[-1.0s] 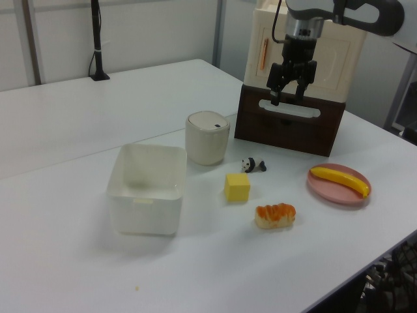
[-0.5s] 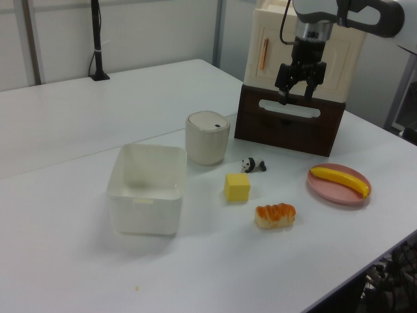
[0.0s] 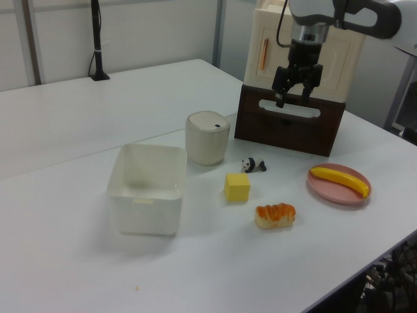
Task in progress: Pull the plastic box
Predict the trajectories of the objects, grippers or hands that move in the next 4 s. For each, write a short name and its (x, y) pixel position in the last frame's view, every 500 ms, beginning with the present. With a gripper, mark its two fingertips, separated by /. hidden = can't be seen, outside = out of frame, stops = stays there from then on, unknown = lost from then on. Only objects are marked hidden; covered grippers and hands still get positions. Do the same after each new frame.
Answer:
white plastic box: (147, 189) (147, 189) (147, 189) (147, 189) (148, 189) (156, 190) stops
gripper: (303, 103)/(280, 107) (273, 126)/(252, 133) (246, 156)/(228, 167) (213, 134)/(202, 147) (162, 154)/(153, 172) (179, 164)/(178, 181) (206, 154)/(208, 170) (244, 123)/(235, 133) (290, 106)/(274, 112)

